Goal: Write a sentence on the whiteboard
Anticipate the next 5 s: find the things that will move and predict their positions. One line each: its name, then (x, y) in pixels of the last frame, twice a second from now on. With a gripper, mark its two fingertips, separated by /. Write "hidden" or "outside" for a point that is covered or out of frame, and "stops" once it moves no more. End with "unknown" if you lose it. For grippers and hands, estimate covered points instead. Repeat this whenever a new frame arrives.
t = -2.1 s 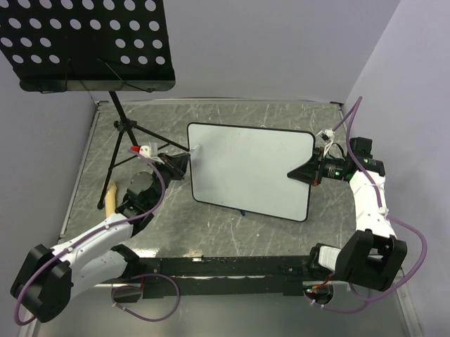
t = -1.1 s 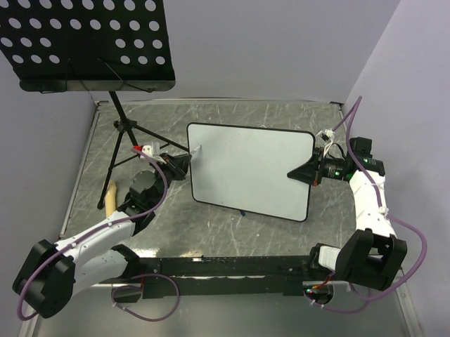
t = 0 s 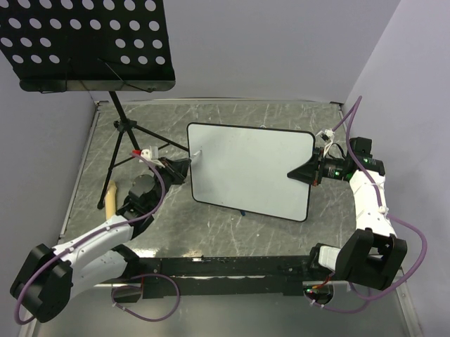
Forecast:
white marker pen: (191, 159) (191, 154) (192, 155) (191, 159) (188, 154) (190, 153) (191, 156) (193, 158) (196, 159) (198, 150) (191, 154)
robot's left gripper: (187, 159)/(189, 159) (188, 154)/(190, 154) (189, 156)/(190, 156) (189, 160)/(191, 160) (184, 153)/(186, 153) (187, 154)/(188, 153) (188, 156)/(189, 156) (191, 160)/(192, 160) (192, 160)/(194, 160) (196, 149)/(197, 149) (187, 154)/(188, 154)

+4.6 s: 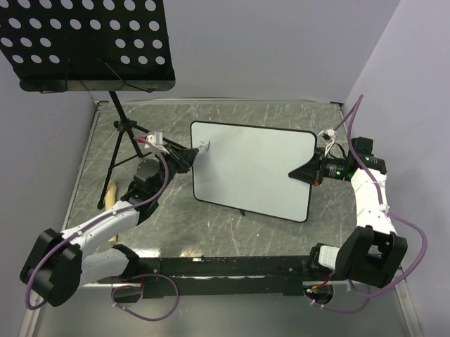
white marker pen: (198, 149) (191, 155) (191, 162) (192, 163) (192, 162) (193, 161) (193, 165) (193, 171) (192, 173) (195, 167) (196, 164)
robot's left gripper: (195, 149)/(196, 149) (187, 158)/(188, 158) (188, 163)/(189, 162) (189, 163)/(190, 163) (189, 163)/(191, 163) (190, 161)/(191, 161) (189, 164)/(191, 164) (190, 169)/(192, 169) (189, 172)/(190, 172) (192, 163)/(193, 163) (193, 164)/(194, 164)

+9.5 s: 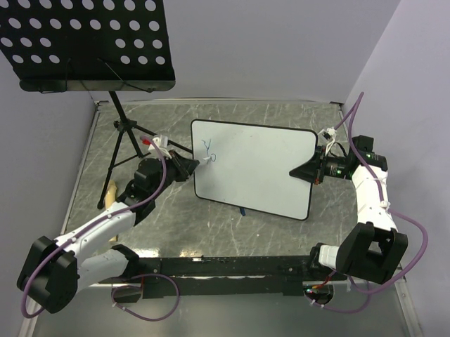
robot's left gripper: (195, 161)/(197, 161) (195, 159)/(197, 159) (195, 158)/(196, 158) (196, 167)/(198, 167) (198, 167)/(199, 167) (198, 166)/(199, 166) (197, 169)/(198, 169) (200, 172)/(202, 172) (201, 170)/(202, 170) stops

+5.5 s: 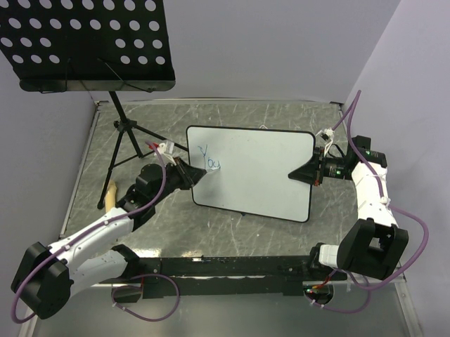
white marker pen: (206, 171) (209, 174) (203, 164) (214, 165) (211, 164) (203, 173) (198, 177) (198, 176) (196, 178) stops
robot's left gripper: (203, 171)/(204, 170) (206, 173)/(207, 173) (199, 164)/(200, 164) (214, 165)/(215, 165) (208, 163)/(209, 163) (197, 176)/(198, 177) (195, 176)/(196, 176) (194, 176)/(195, 176) (193, 178)/(194, 178) stops

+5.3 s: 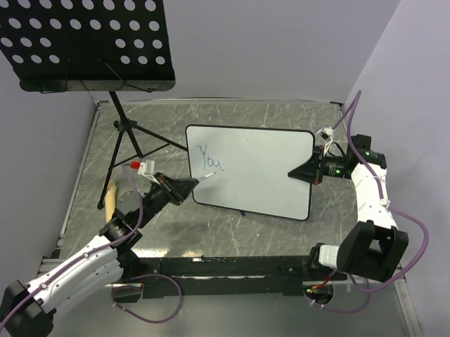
white marker pen: (200, 180) (208, 180) (212, 176) (217, 171) (218, 169) (218, 169) (217, 169) (217, 171) (219, 173) stops
robot's left gripper: (196, 180)/(197, 180) (205, 179)/(206, 179) (215, 169)/(216, 169) (216, 168)/(217, 168) (216, 169)/(218, 169) (217, 168)/(218, 168) (215, 168)/(216, 168) (212, 170)/(214, 170) (214, 172)/(215, 172) (217, 175)/(219, 176) (217, 172)/(218, 172)

